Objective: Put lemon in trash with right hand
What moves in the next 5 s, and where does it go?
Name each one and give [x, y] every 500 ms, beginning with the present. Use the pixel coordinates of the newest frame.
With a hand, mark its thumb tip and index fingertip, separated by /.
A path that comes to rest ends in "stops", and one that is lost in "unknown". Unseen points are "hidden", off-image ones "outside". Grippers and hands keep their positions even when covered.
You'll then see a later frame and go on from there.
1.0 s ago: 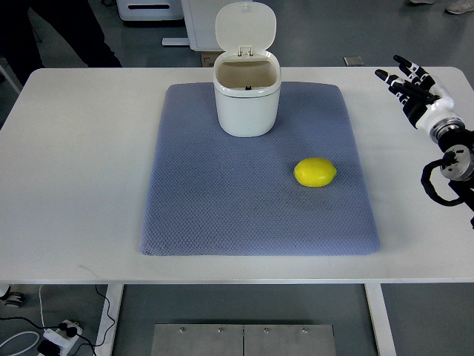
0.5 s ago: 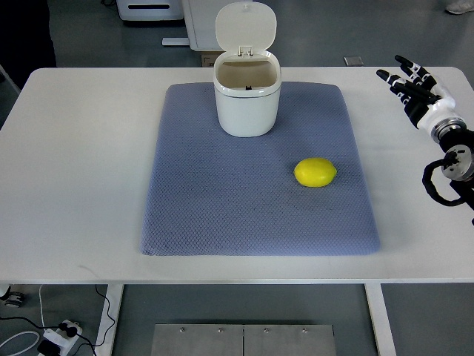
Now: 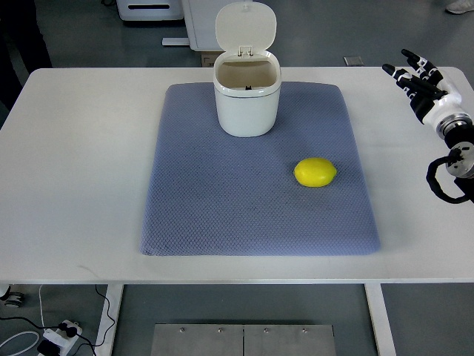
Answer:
yellow lemon: [315, 172] [315, 172] [315, 172] [315, 172] [315, 172] [315, 172] [315, 172] [315, 172] [315, 173] [317, 169] [352, 138]
black and white robot hand: [383, 66]/[402, 51] [409, 49]/[434, 33] [410, 56]/[434, 35] [394, 79]/[413, 52] [379, 131]/[390, 90] [345, 185]/[347, 140] [313, 187]/[311, 142] [307, 193]/[301, 154] [304, 190]/[298, 159] [303, 182]/[298, 156] [336, 150]/[333, 124]

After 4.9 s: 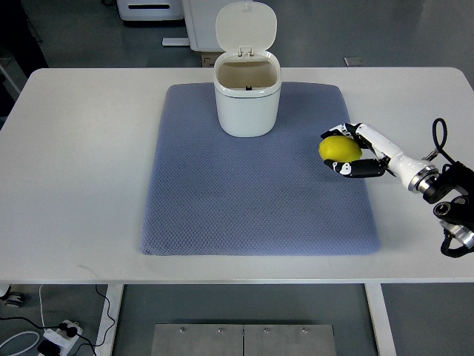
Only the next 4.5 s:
yellow lemon: [340, 150] [399, 90] [363, 54] [321, 52] [279, 49] [246, 47] hidden hidden hidden hidden
black and white robot hand: [324, 162]/[321, 136] [382, 100]/[382, 75] [346, 66]/[346, 40] [305, 65]/[303, 38] [263, 63]/[261, 37] [231, 65]/[227, 37] [236, 75]/[231, 41] [241, 86]/[234, 46] [288, 99]/[284, 56] [334, 98]/[342, 63]

